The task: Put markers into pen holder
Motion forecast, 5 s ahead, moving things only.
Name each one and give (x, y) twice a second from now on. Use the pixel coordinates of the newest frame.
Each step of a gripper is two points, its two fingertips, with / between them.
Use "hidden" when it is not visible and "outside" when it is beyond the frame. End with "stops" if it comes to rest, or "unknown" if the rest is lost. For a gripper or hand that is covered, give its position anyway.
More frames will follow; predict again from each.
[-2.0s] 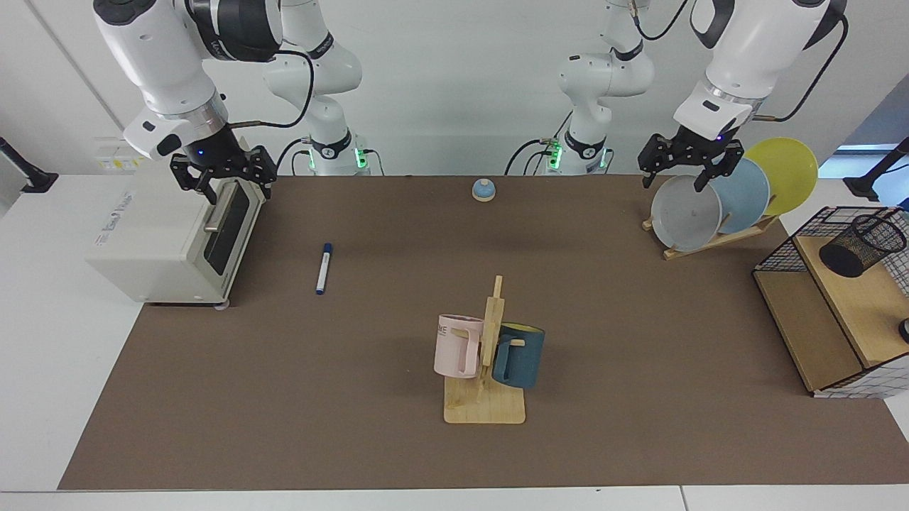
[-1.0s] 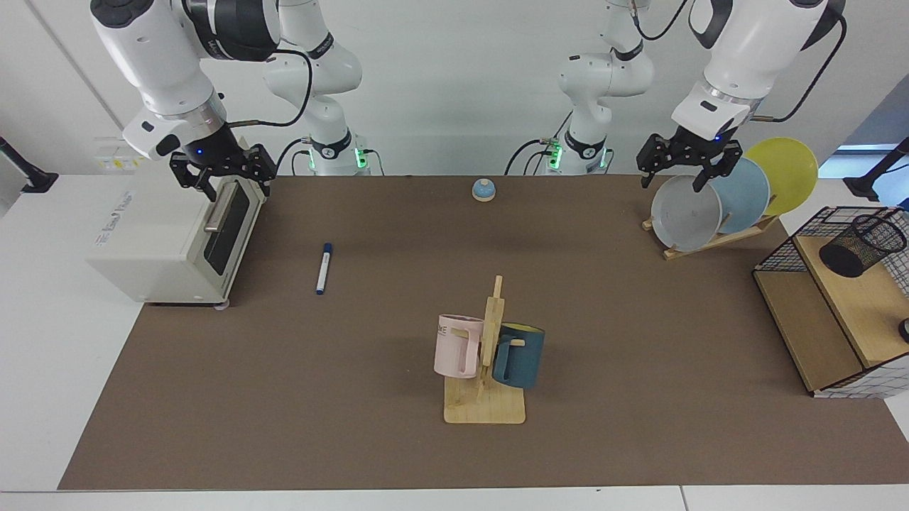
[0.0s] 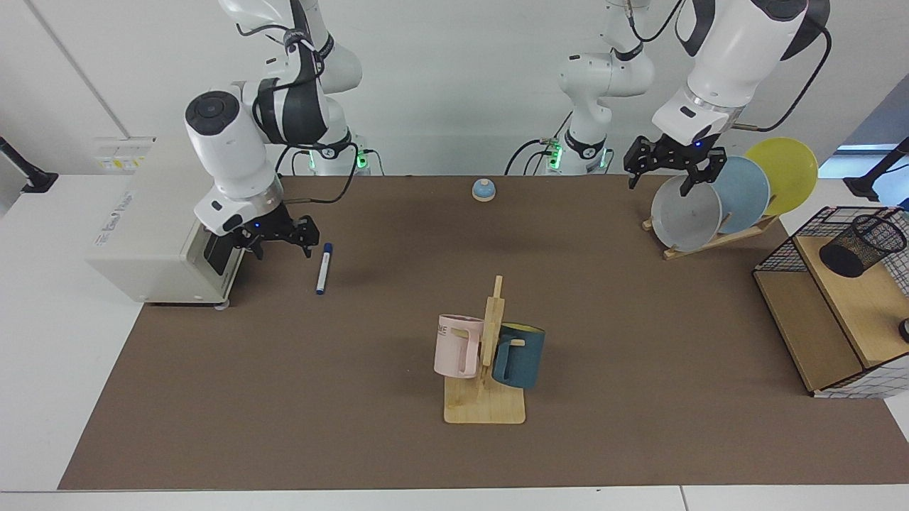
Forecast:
white marker with blue cap: (324, 268) (324, 268) (324, 268) (324, 268) (324, 268) (324, 268) (324, 268) (338, 271) (373, 268) (414, 260) (454, 248)
robot's left gripper: (632, 186)/(681, 193) (621, 180)/(666, 202) (619, 179)/(658, 206) (611, 184)/(645, 214) (612, 185)/(643, 217) (612, 185)/(642, 217) (612, 186)/(642, 218) (612, 186)/(642, 218) (607, 187)/(632, 221) (571, 184)/(588, 218) (529, 175)/(553, 206)
robot's right gripper: (265, 258)/(309, 256) (283, 277)/(322, 278) (295, 279)/(332, 280) (301, 283)/(337, 284) (307, 285)/(333, 285) (310, 286)/(330, 286) (317, 287)/(324, 287) (329, 289)/(335, 290) (364, 285)/(369, 287) (401, 276)/(406, 279) (440, 262)/(444, 266)

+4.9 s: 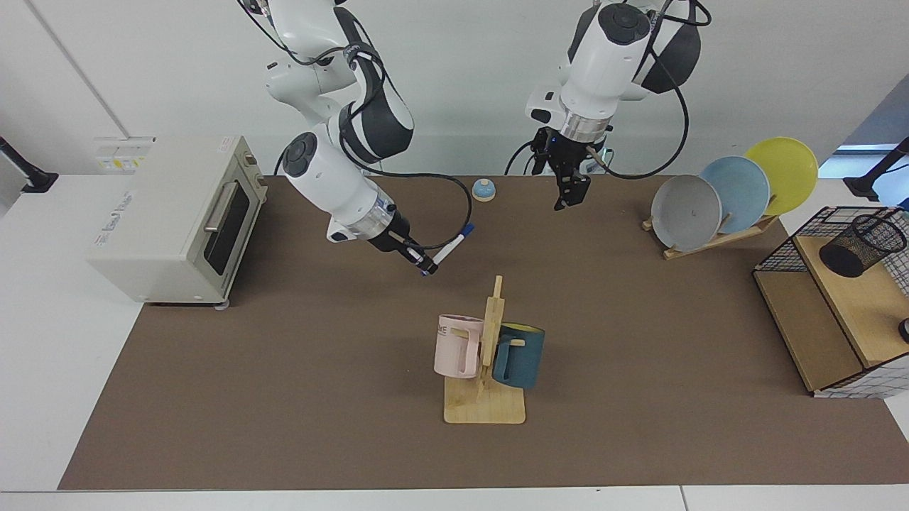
white marker with blue cap: (449, 250) (480, 238) (498, 233) (504, 233) (504, 233) (504, 233) (512, 234) (545, 240) (630, 238) (723, 227) (803, 202)
robot's left gripper: (533, 176)/(555, 208) (516, 180)/(543, 209) (517, 188)/(542, 218) (511, 203)/(536, 233) (503, 207)/(525, 236) (511, 225)/(515, 231) (511, 224)/(515, 230) (558, 230)/(563, 236) (636, 230)/(642, 235) (744, 211)/(751, 217) (832, 182)/(839, 189)
robot's right gripper: (434, 265)/(438, 269) (462, 252)/(465, 256) (476, 247)/(479, 252) (480, 248)/(482, 253) (480, 248)/(482, 253) (480, 248)/(483, 253) (476, 243)/(483, 258) (440, 231)/(461, 252) (353, 235)/(390, 246) (270, 248)/(316, 252) (235, 223)/(284, 220)

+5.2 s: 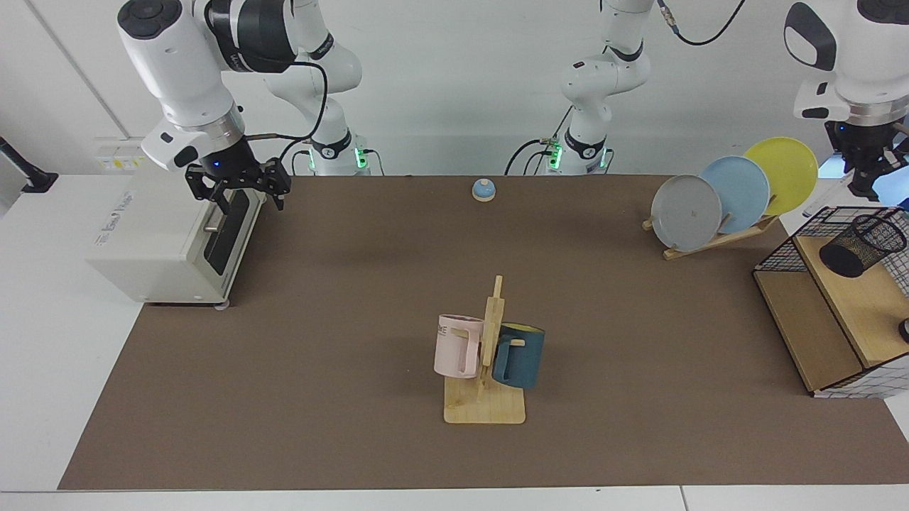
white marker with blue cap: (832, 193) (891, 192) (905, 203) (896, 217) (889, 229) (879, 248) stops
robot's left gripper: (858, 172)/(865, 178) outside outside outside outside (902, 226)/outside (868, 209)/(896, 250) (755, 237)/(792, 271) (682, 252)/(730, 273) (665, 244)/(714, 255) (676, 205)/(728, 210)

